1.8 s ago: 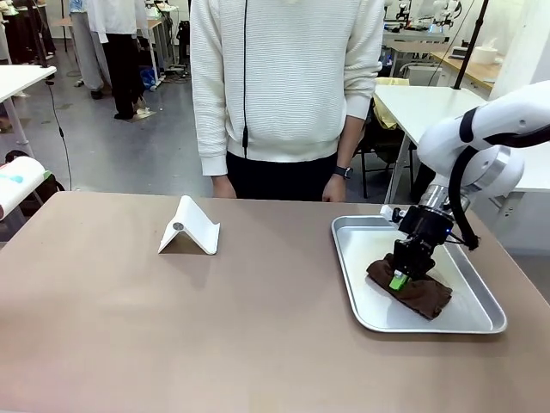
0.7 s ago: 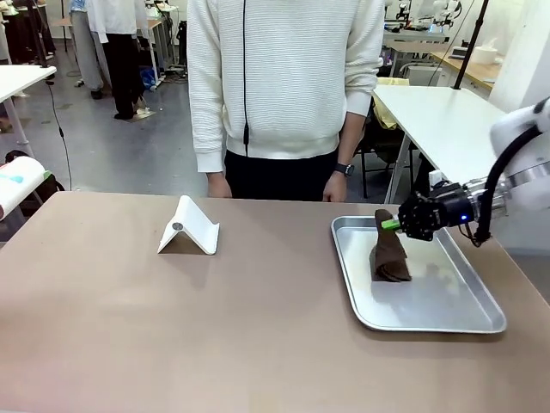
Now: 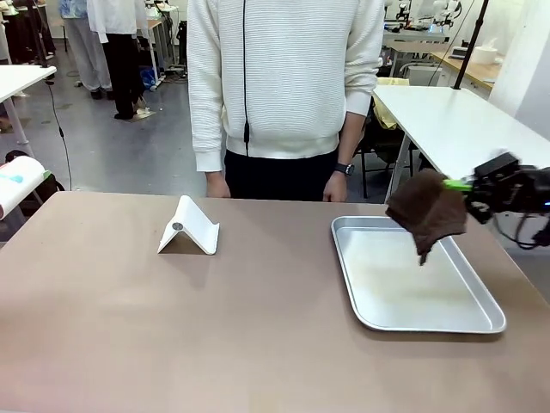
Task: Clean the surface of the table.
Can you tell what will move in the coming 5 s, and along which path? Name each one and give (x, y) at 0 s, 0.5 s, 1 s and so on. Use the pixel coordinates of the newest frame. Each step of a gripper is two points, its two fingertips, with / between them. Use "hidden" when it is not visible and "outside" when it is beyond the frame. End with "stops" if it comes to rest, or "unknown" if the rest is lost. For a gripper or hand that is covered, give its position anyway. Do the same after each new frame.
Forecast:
brown cloth: (427, 210) (501, 197) (499, 199) (498, 200) (496, 200) (495, 199) (405, 195) (324, 217) (291, 249) (294, 258) (295, 260)
lint roller with black handle: (12, 186) (12, 186) (12, 186) (12, 186) (13, 187) (15, 189) (84, 179) (163, 180) (202, 197) (205, 219) (205, 219)
robot's left gripper: outside outside outside outside outside outside (32, 165)/(34, 177) (141, 159)/(138, 168) (192, 178)/(186, 184) (194, 198)/(187, 203) (194, 199)/(187, 203)
robot's right gripper: (439, 191)/(441, 187) (514, 177)/(517, 173) (511, 181)/(514, 177) (512, 180)/(514, 177) (512, 180)/(514, 177) (509, 180)/(512, 176) (415, 170)/(416, 166) (323, 194)/(322, 191) (288, 238)/(287, 235) (303, 247)/(301, 245) (305, 250)/(303, 248)

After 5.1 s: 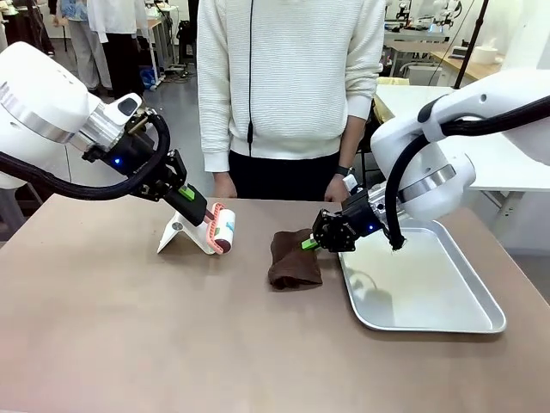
robot's left gripper: (194, 199)/(187, 203) (193, 197)/(186, 201) (187, 198)/(180, 202) (187, 198)/(180, 202) (189, 199)/(181, 203) (193, 191)/(166, 205) (193, 187)/(162, 203) (193, 184)/(160, 200) (187, 179)/(155, 197) (153, 165)/(135, 192) (66, 182)/(72, 221)
robot's right gripper: (305, 250)/(303, 248) (304, 251)/(302, 249) (299, 254)/(297, 252) (299, 253)/(297, 251) (299, 253)/(297, 252) (305, 260)/(290, 243) (302, 259)/(287, 241) (305, 258)/(286, 234) (313, 249)/(298, 224) (352, 229)/(356, 195) (409, 224)/(420, 188)

